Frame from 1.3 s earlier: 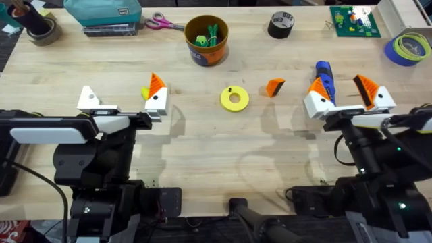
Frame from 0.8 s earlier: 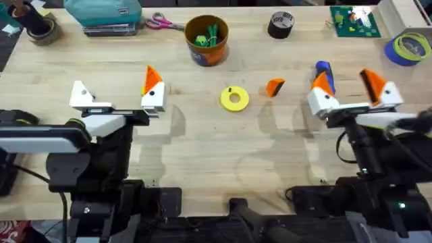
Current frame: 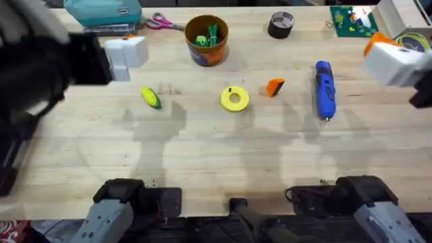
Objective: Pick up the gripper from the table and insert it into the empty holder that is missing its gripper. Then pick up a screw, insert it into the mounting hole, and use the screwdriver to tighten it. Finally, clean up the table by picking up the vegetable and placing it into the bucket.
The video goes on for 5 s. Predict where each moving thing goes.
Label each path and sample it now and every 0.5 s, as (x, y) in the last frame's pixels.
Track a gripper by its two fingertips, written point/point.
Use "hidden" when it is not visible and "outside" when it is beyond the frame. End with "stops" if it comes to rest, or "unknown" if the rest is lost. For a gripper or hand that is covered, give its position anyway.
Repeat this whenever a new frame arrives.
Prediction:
yellow and green toy corn: (151, 98) (151, 98) (151, 98) (151, 98) (147, 100) (143, 102) stops
left gripper: (49, 34)/(131, 34) (63, 53)/(138, 46) (78, 72)/(145, 59) (92, 90)/(152, 72) (111, 94)/(151, 86) (129, 98)/(149, 100) (132, 95)/(149, 99) (118, 77)/(140, 77) (91, 67)/(121, 63) (78, 73)/(128, 57) (70, 64)/(133, 41)
right gripper: (377, 33)/(431, 37) (360, 47)/(418, 50) (342, 61)/(404, 62) (325, 76)/(390, 74) stops

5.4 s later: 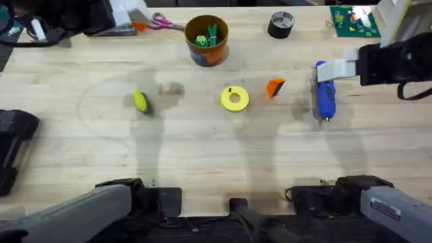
left gripper: (68, 47)/(142, 31) (68, 27)/(147, 19) (76, 11)/(155, 15) (86, 16)/(167, 36) (90, 46)/(173, 63) (113, 69)/(185, 80) (143, 83)/(202, 106) (174, 95)/(220, 138) (178, 96)/(222, 143) stops

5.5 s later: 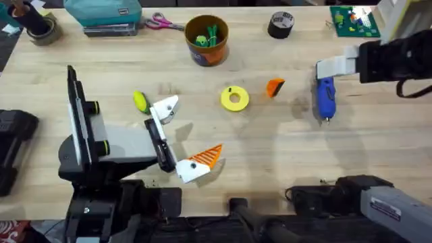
orange gripper finger: (275, 87) (275, 87) (275, 87) (275, 87) (275, 87) (274, 87) (274, 87) (274, 88) (276, 84) (278, 57) (254, 41)
right gripper: (325, 74)/(389, 72) (293, 77)/(342, 67) (270, 72)/(310, 64) (270, 80)/(310, 74) (263, 85)/(300, 79) (264, 87)/(292, 81) (266, 89)/(285, 85) (269, 90)/(281, 87) (275, 84)/(282, 83) (276, 56)/(282, 58) (254, 39)/(260, 45)

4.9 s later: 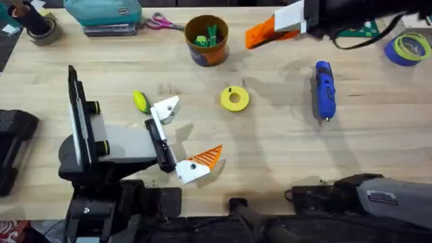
orange gripper finger: (260, 36) (232, 61) (232, 91) (224, 97) (209, 105) (200, 111) (199, 112) (197, 111) (195, 111) (192, 113) (191, 113)
right gripper: (258, 34)/(264, 41) (238, 59)/(242, 65) (238, 88)/(242, 93) (231, 93)/(235, 99) (216, 101)/(220, 106) (207, 106)/(211, 111) (206, 107)/(210, 113) (204, 107)/(208, 113) (203, 106)/(207, 112) (200, 108)/(204, 114) (199, 109)/(203, 114)

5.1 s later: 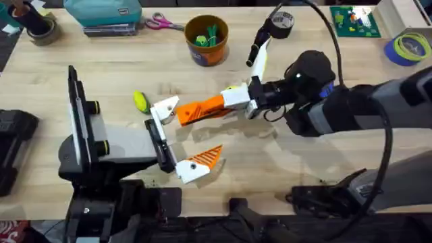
orange gripper finger: (191, 113) (190, 114) (188, 113) (185, 112) (182, 111) (178, 110) stops
right gripper: (199, 109)/(203, 114) (198, 109)/(202, 114) (196, 109)/(200, 114) (193, 108)/(197, 114) (190, 107)/(194, 113) (183, 105)/(188, 111) stops

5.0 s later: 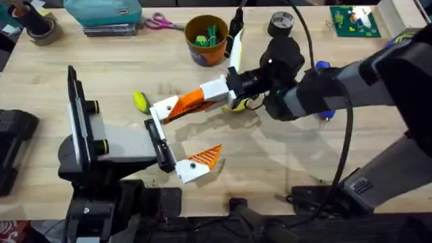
right gripper: (180, 103)/(186, 110) (179, 99)/(187, 113) (181, 96)/(190, 113) (185, 94)/(193, 112) (189, 94)/(195, 111) (186, 100)/(191, 110) (186, 102)/(190, 109) stops

